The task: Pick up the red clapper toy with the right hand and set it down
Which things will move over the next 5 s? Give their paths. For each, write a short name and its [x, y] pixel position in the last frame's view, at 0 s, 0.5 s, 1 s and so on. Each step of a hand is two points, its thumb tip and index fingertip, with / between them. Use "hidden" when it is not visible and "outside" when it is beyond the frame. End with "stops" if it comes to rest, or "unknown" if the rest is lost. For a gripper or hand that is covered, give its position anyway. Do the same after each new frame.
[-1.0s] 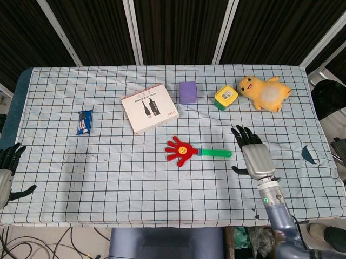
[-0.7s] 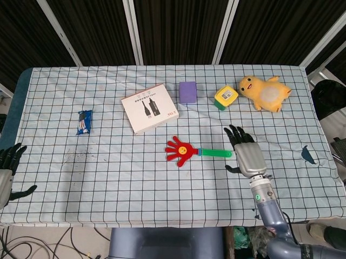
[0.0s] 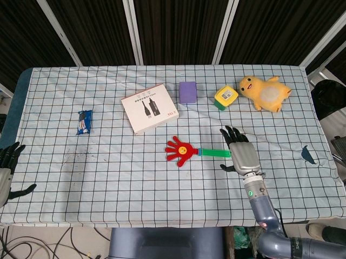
red hand-shaped clapper toy with green handle: [195, 152] [195, 152] [195, 152] [195, 152] [195, 152] [194, 153] [194, 152] [194, 148] [192, 145] [180, 129] [187, 147]
right robot hand: [221, 165]/[220, 129] [214, 161]/[212, 138] [203, 159]/[201, 141] [197, 159]/[196, 145] [196, 158]/[196, 146] [196, 156]/[196, 149] [195, 155]/[195, 148] [194, 152]/[194, 145] [192, 149]/[193, 142] [185, 137]/[187, 129] [192, 151]/[192, 142]

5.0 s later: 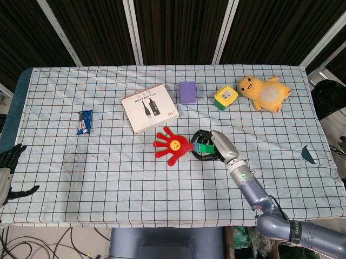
red hand-shaped clapper toy with green handle: [187, 147] [205, 150] [190, 138] [222, 145] [210, 131] [205, 127] [215, 139] [223, 140] [214, 134] [216, 143] [223, 153]
right robot hand: [192, 151]/[192, 142] [205, 154]/[205, 145] [196, 146]/[196, 136] [221, 150]/[221, 141] [212, 139]/[213, 130] [210, 135]/[211, 126] [217, 145]/[217, 136] [222, 145]/[223, 136] [218, 140]/[218, 131] [219, 149]/[219, 140] [223, 157]/[223, 140]

